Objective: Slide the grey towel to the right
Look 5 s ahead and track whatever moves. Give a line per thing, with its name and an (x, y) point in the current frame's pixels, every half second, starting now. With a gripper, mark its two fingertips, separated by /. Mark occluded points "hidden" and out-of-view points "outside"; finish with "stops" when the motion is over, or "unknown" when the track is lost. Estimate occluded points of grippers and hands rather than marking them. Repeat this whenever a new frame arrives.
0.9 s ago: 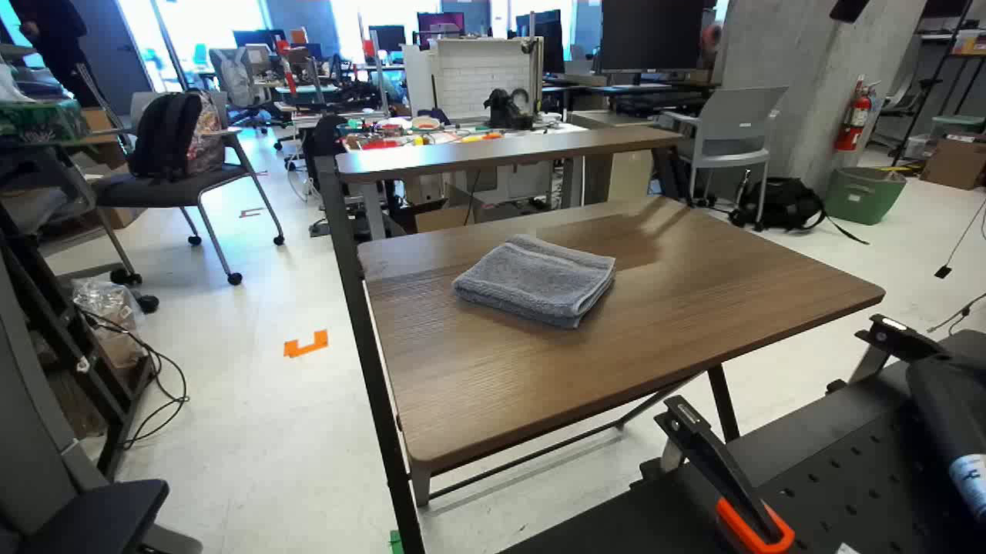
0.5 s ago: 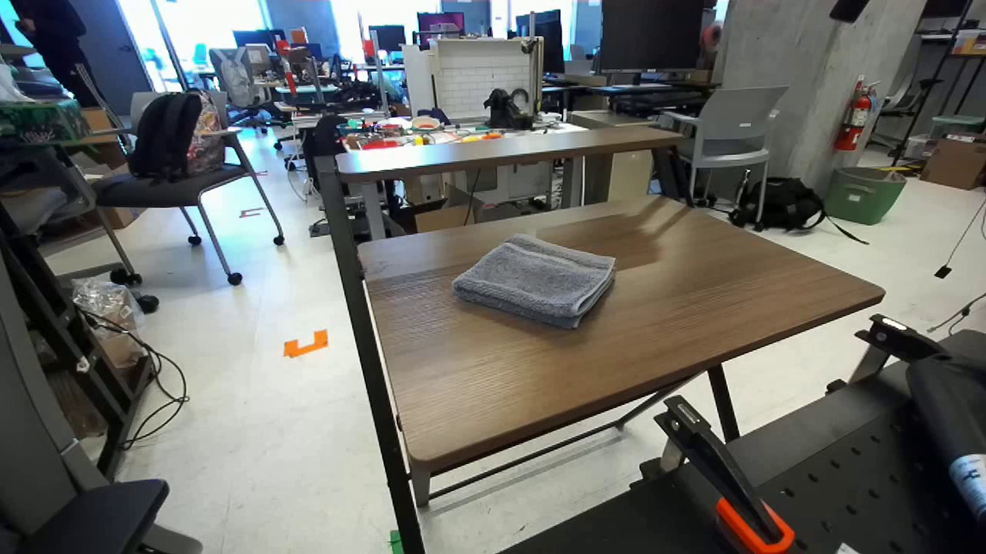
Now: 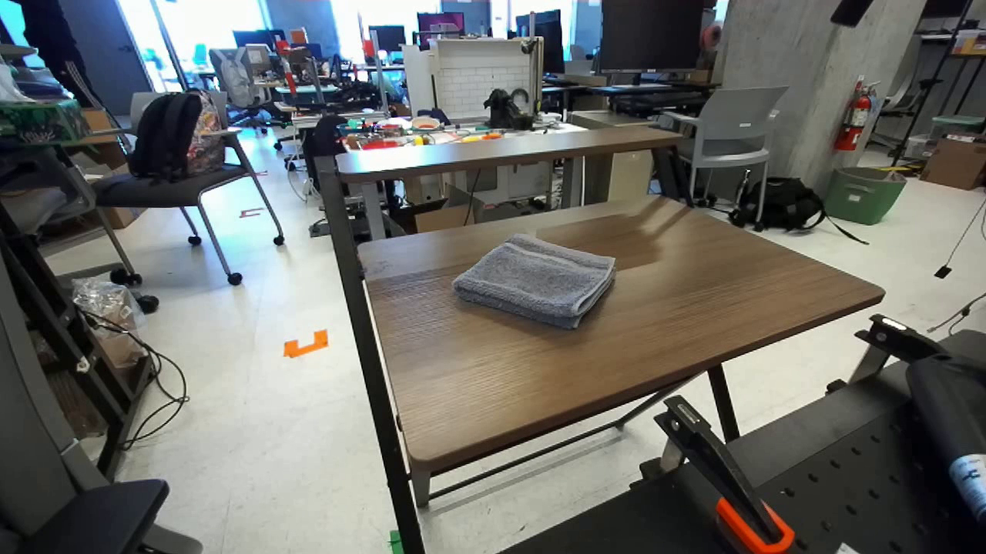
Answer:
gripper: (844, 24)/outside (838, 105)/(801, 98) (819, 209)/(777, 225) (761, 259)/(720, 286) (671, 257)/(636, 292) (647, 232)/(609, 264) (643, 229)/(601, 254) (635, 256)/(591, 278) (609, 263)/(566, 285) (589, 268)/(546, 289) (597, 262)/(555, 281)

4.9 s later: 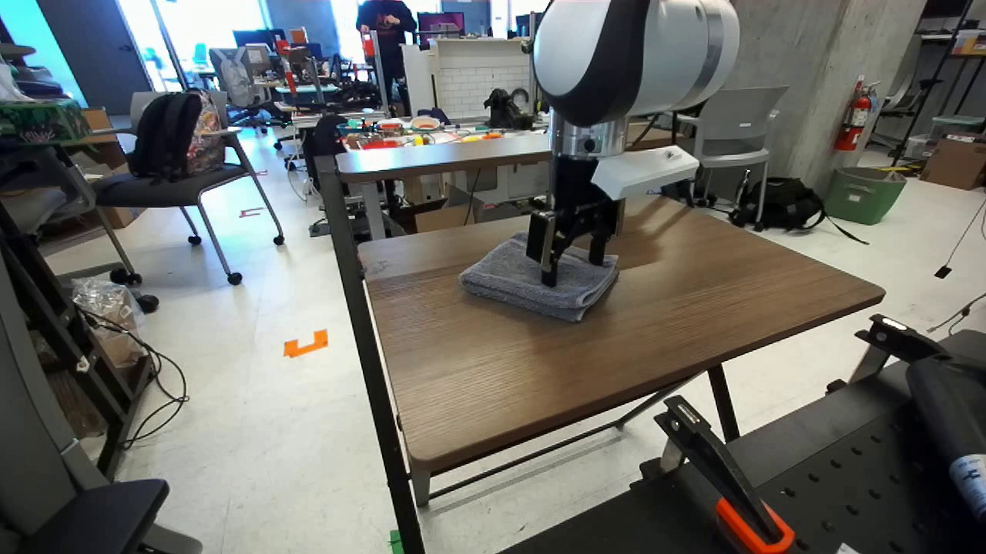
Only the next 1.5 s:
grey folded towel: (541, 275) (559, 265) (592, 258) (624, 251)
gripper: (593, 265)/(551, 285) (616, 253)/(573, 269) (656, 246)/(613, 259) (692, 240)/(648, 252)

